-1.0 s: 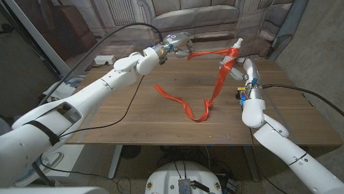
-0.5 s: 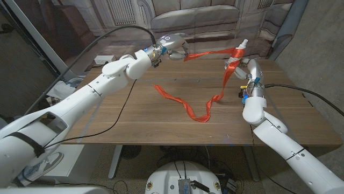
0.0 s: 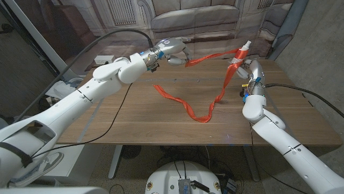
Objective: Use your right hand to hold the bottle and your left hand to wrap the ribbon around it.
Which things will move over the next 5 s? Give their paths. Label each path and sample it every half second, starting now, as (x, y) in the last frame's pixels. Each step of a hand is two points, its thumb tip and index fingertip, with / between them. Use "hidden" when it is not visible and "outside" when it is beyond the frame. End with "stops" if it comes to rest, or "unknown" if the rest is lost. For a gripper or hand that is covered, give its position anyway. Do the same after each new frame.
white spray bottle: (239, 57) (233, 59) (227, 62) (221, 63) (215, 65) (213, 65) (214, 64) (219, 63) (225, 61) stops
left robot hand: (187, 62)/(190, 59) (208, 60)/(212, 58) (223, 58)/(228, 56) (235, 55)/(239, 53) (247, 53)/(250, 50) (239, 51)/(243, 48) (227, 50)/(231, 48) (213, 53)/(217, 51) (202, 55)/(205, 54) (195, 56)/(198, 54) (192, 56)/(194, 54)
right robot hand: (235, 67)/(242, 61) (231, 69)/(237, 64) (226, 71)/(232, 66) (220, 74)/(226, 68) (214, 76)/(221, 70) (212, 77)/(219, 70) (212, 76)/(219, 69) (218, 74)/(225, 67) (222, 73)/(229, 66) (226, 72)/(231, 65) (228, 72)/(231, 66)

